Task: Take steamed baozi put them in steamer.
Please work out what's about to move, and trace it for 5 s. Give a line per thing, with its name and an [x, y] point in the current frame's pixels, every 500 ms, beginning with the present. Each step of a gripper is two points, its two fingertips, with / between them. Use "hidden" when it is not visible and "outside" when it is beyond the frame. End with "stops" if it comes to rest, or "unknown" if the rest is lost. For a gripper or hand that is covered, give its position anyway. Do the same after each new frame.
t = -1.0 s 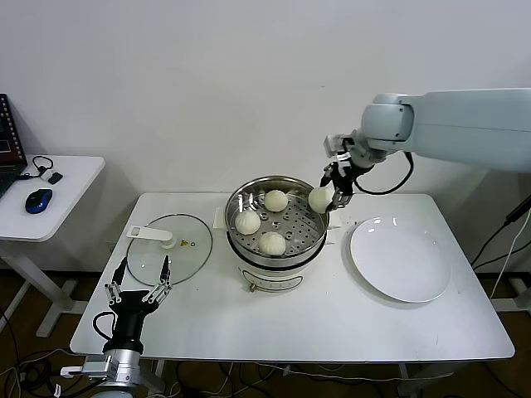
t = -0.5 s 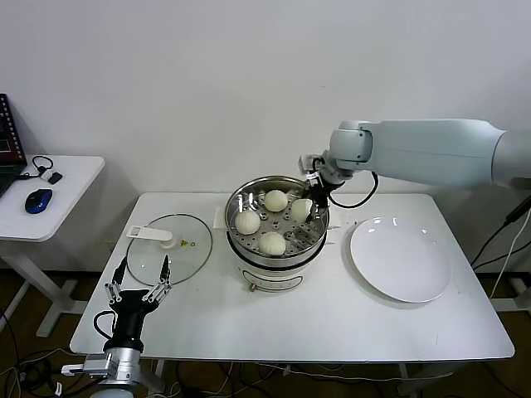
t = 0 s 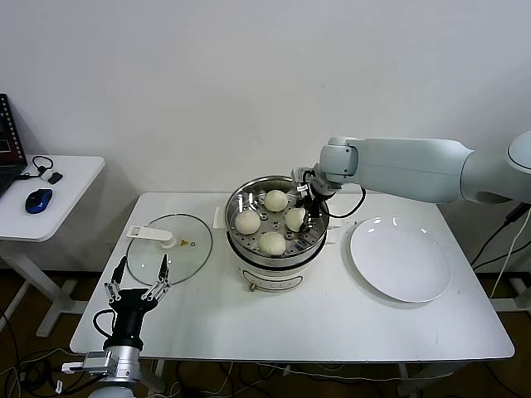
robot's left gripper: [125, 253]/[165, 251] [124, 252]/[165, 251] [124, 250]/[164, 249] [125, 249]/[165, 249] [132, 252]/[171, 252] [131, 256]/[170, 257] [130, 259]/[169, 259] stops
robot's right gripper: [299, 211]/[302, 232] [300, 208]/[303, 231] [301, 195]/[304, 222] [305, 168]/[296, 196] [321, 159]/[300, 185] [340, 164]/[309, 183] [365, 218]/[328, 225] [370, 263]/[332, 264] [373, 274]/[334, 274] [371, 275]/[332, 276] [369, 277]/[330, 278]

